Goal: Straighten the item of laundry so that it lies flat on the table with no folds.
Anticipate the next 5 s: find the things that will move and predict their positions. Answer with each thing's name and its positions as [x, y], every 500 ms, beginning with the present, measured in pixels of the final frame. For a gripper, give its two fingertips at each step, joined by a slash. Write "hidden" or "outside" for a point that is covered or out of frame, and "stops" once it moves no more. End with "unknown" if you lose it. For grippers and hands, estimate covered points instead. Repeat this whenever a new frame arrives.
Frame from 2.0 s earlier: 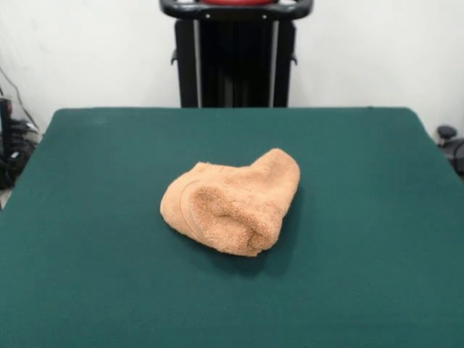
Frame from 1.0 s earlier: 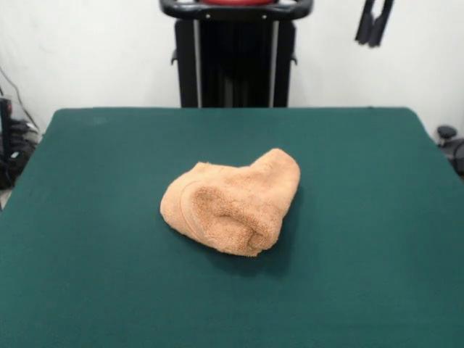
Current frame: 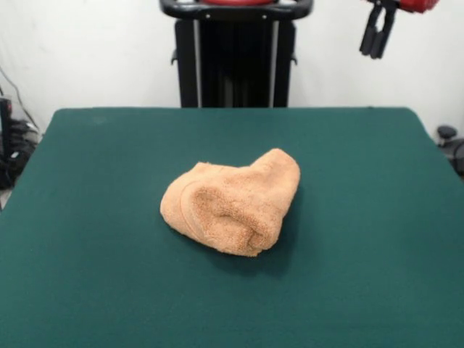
gripper: [373, 58]/[373, 58] [384, 77]/[380, 75] [409, 85]/[381, 75] [443, 79]/[415, 68] outside/[455, 47] outside/[452, 34] [419, 58]/[403, 46] [349, 83]/[339, 70] [317, 104]/[308, 91] [318, 111]/[308, 97] [312, 114]/[302, 100]

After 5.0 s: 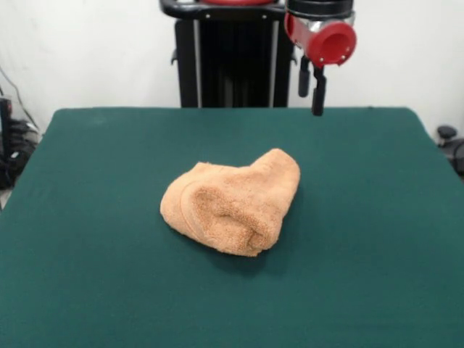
gripper: [314, 114]/[304, 100] [287, 119]/[278, 104] [254, 131]/[245, 115] [259, 142]/[249, 126] [304, 153]/[288, 137] [319, 151]/[302, 135] [293, 151]/[279, 135] [283, 154]/[268, 139] [275, 171]/[259, 156] [271, 204]/[254, 189] [276, 220]/[260, 205]

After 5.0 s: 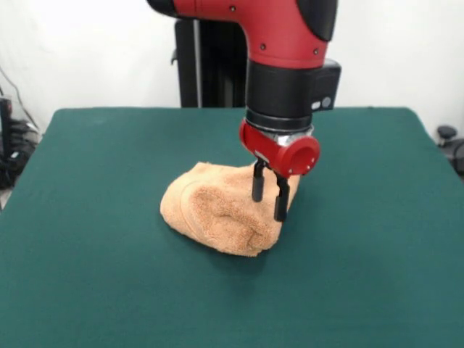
gripper: [276, 220]/[260, 205] [285, 224]/[268, 209] [286, 222]/[267, 207] [280, 204]/[263, 188] [247, 169]/[229, 152] [241, 169]/[224, 152] [253, 179]/[235, 162] [271, 184]/[252, 168] [283, 154]/[265, 138] [271, 114]/[254, 98] [252, 108]/[234, 92]

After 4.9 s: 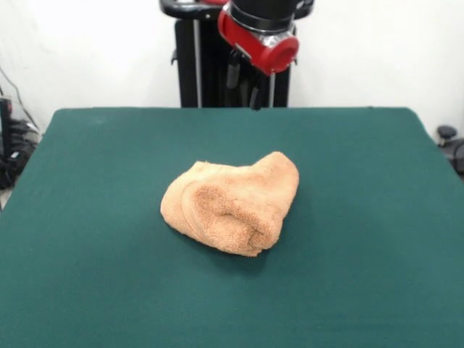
gripper: [252, 108]/[234, 92] [268, 126]/[248, 113] [296, 142]/[276, 133] [258, 144]/[246, 134] [250, 143]/[240, 130] [263, 144]/[252, 131] [296, 141]/[281, 129] [291, 155]/[277, 142] [274, 164]/[260, 150] [267, 176]/[253, 162] [274, 191]/[258, 176]

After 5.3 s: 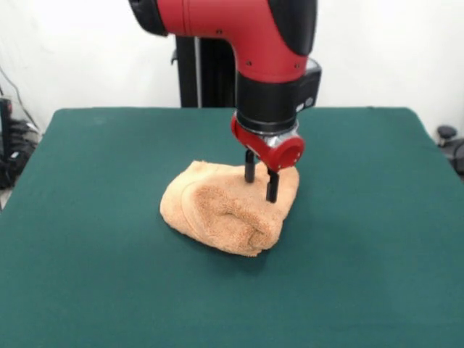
gripper: [268, 202]/[252, 186] [274, 214]/[258, 198] [282, 218]/[266, 202] [284, 218]/[268, 203] [285, 219]/[268, 203] [275, 211]/[275, 210] [275, 210]/[275, 210] [271, 192]/[271, 192] [266, 161]/[266, 161] [267, 160]/[261, 154] [273, 164]/[254, 148]

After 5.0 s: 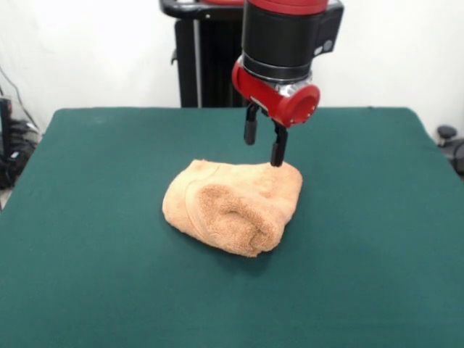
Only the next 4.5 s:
gripper: [273, 164]/[254, 148] [268, 162]/[250, 145] [271, 155]/[252, 138] [252, 157]/[232, 142] [242, 183]/[213, 173] [288, 198]/[252, 198] [333, 214]/[297, 224] [360, 210]/[331, 227] [358, 166]/[327, 184] [359, 70]/[321, 76]

